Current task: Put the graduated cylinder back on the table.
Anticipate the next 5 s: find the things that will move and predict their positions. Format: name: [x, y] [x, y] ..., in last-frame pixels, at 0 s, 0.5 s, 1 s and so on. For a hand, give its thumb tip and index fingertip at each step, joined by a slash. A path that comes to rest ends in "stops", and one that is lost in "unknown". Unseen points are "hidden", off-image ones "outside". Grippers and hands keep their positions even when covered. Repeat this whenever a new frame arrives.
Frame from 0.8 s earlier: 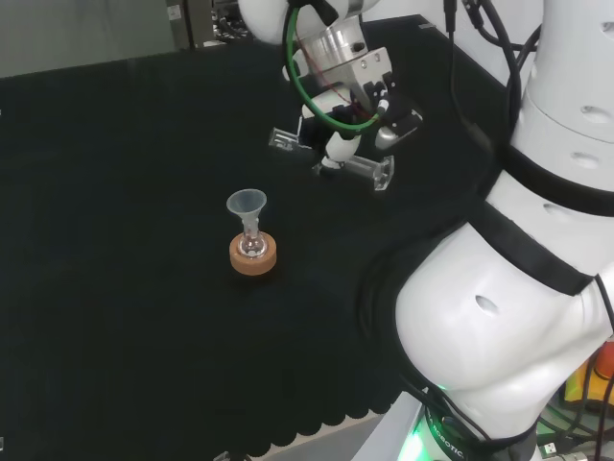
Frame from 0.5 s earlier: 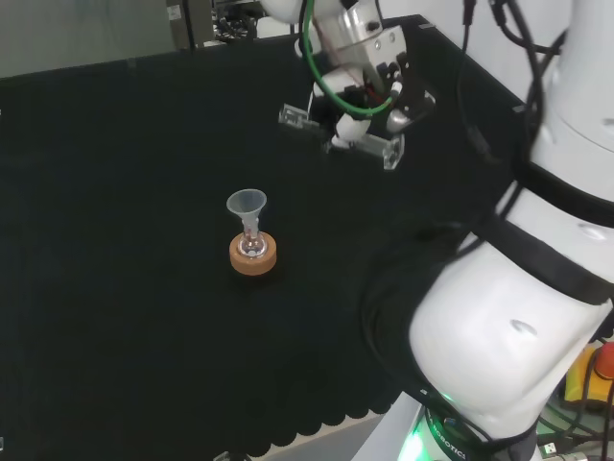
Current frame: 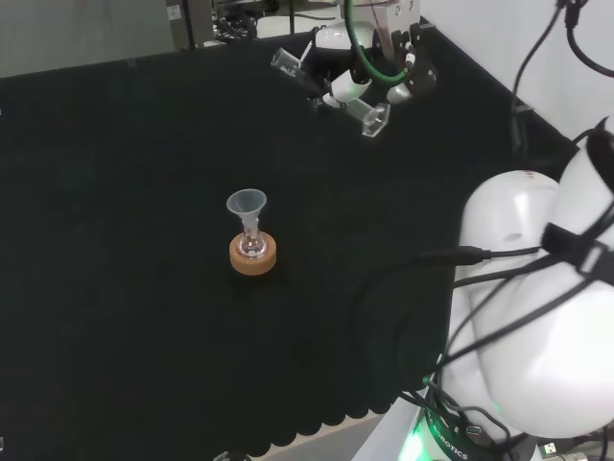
clear graduated cylinder: [329, 91] [290, 139] [273, 140] [268, 133] [261, 131] [256, 134] stops
robot hand: [314, 103]/[300, 73] [273, 148]/[268, 120] [257, 147]/[251, 123] [252, 138]/[248, 117] [246, 137]/[243, 117] [241, 140]/[240, 120] [240, 141]/[238, 122] [242, 143]/[239, 123] [245, 140]/[241, 114] [247, 136]/[242, 101] [250, 132]/[243, 89]

